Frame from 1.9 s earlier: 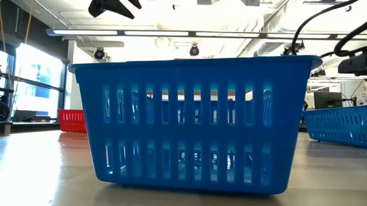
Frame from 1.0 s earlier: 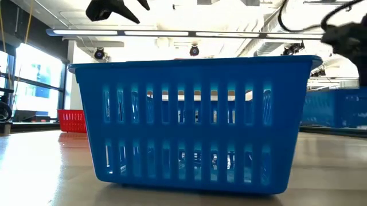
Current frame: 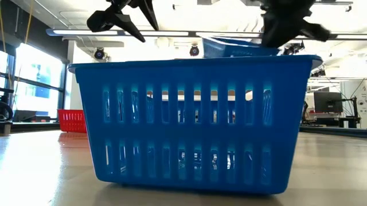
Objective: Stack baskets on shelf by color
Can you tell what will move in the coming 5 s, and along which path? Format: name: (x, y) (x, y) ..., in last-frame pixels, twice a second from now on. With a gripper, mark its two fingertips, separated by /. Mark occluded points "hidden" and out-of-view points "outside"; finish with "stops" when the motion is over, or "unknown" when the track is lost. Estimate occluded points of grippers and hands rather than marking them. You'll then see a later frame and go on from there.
blue plastic basket: (240, 60) (211, 66) (191, 65) (183, 54) (175, 44) (172, 41) (162, 37) (152, 30) (147, 23) (143, 27) (145, 41)
robot's left gripper: (146, 42)/(158, 32) (147, 41)/(158, 32) (149, 40)/(160, 30) (143, 45)/(155, 37) (149, 42)/(152, 40) (151, 41)/(151, 41) (145, 41)/(145, 41) (140, 31)/(140, 31) (136, 22)/(136, 22) (134, 26)/(134, 26) (137, 41)/(137, 41)
robot's right gripper: (259, 57)/(259, 57) (222, 65)/(222, 65) (201, 70)/(201, 70) (195, 50)/(195, 50) (193, 48)/(193, 48) (189, 50)/(194, 54) (204, 28)/(211, 36) (226, 37)/(231, 43) (227, 45)/(233, 49) stops

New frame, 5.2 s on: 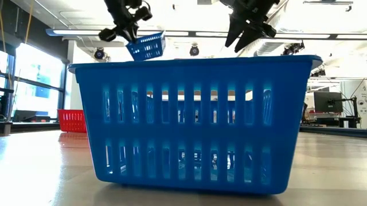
blue plastic basket: (146, 47) (146, 59) (146, 66) (146, 69) stops
robot's left gripper: (137, 48)/(137, 48) (137, 61)/(137, 61) (137, 63)/(138, 63) (140, 60)/(143, 58) (148, 45)/(150, 44) (155, 46)/(155, 45) (154, 52)/(154, 51) (155, 56)/(155, 56) (145, 52)/(147, 52) (135, 55)/(139, 54) (136, 55)/(140, 54)

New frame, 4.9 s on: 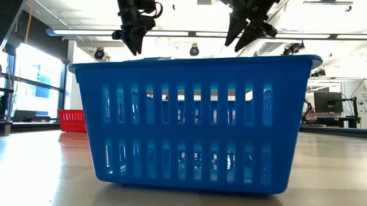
blue plastic basket: (147, 69) (147, 69) (146, 69) (145, 69) (144, 67) (144, 67) (147, 62) (145, 58) (144, 58) (144, 62) (145, 65)
robot's left gripper: (136, 55)/(139, 54) (138, 62)/(142, 61) (138, 63)/(140, 63) (139, 63)/(140, 63) (140, 59)/(140, 59) (141, 59)/(141, 59) (144, 53)/(144, 53) (139, 47)/(139, 47) (138, 49)/(139, 49) (140, 56)/(140, 56) (141, 59)/(143, 59)

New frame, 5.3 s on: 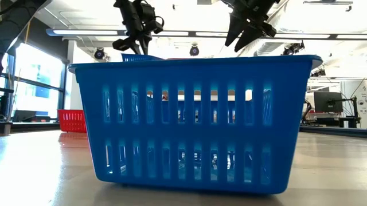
robot's left gripper: (142, 60)/(146, 58) (138, 60)/(143, 57) (144, 41)/(145, 37) (139, 34)/(139, 29) (136, 57)/(136, 53) (143, 63)/(144, 61) (148, 65)/(149, 62) (143, 42)/(144, 38) (138, 34)/(140, 29) (138, 20)/(139, 13) (134, 9)/(135, 0)
robot's right gripper: (226, 46)/(234, 51) (226, 46)/(234, 51) (226, 46)/(234, 51) (226, 46)/(234, 51) (226, 48)/(234, 52) (226, 48)/(234, 52) (226, 48)/(234, 52) (232, 48)/(240, 54) (263, 46)/(271, 52) (307, 32)/(313, 39) outside

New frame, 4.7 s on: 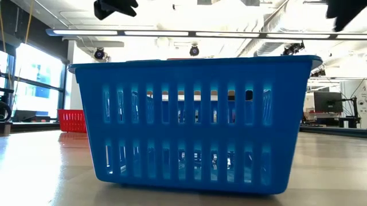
black plastic basket: hidden hidden hidden hidden hidden hidden hidden (350, 76) (301, 22) (248, 17) (233, 30)
robot's left gripper: (136, 15)/(138, 8) (132, 6)/outside (131, 3)/outside (131, 3)/outside (131, 3)/outside (131, 3)/outside (131, 3)/outside (133, 7)/outside (135, 12)/(137, 7) (136, 23)/(139, 20) (135, 30)/(138, 28)
robot's right gripper: (330, 19)/(337, 29) outside outside outside outside outside outside outside (351, 21)/(351, 22) (266, 29)/(266, 29) (248, 36)/(248, 36)

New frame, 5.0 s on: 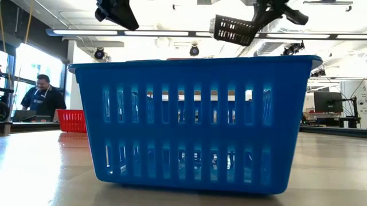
black plastic basket: (233, 30) (225, 30) (231, 35) (228, 46) (228, 56) (228, 59) hidden hidden hidden hidden hidden
robot's left gripper: (135, 30)/(138, 28) (136, 31)/(138, 29) (136, 31)/(138, 29) (136, 31)/(138, 29) (136, 31)/(138, 29) (136, 31)/(138, 29) (136, 31)/(138, 29) (135, 31)/(138, 28) (129, 30)/(132, 26) (115, 37)/(118, 32) (101, 38)/(103, 33)
robot's right gripper: (248, 36)/(248, 36) (237, 34)/(237, 34) (241, 44)/(241, 44) (238, 57)/(238, 57) (242, 62)/(242, 62) (241, 65)/(241, 65) (238, 61)/(243, 64) (241, 51)/(246, 54) (237, 34)/(242, 38) (238, 24)/(244, 29) (238, 26)/(247, 32)

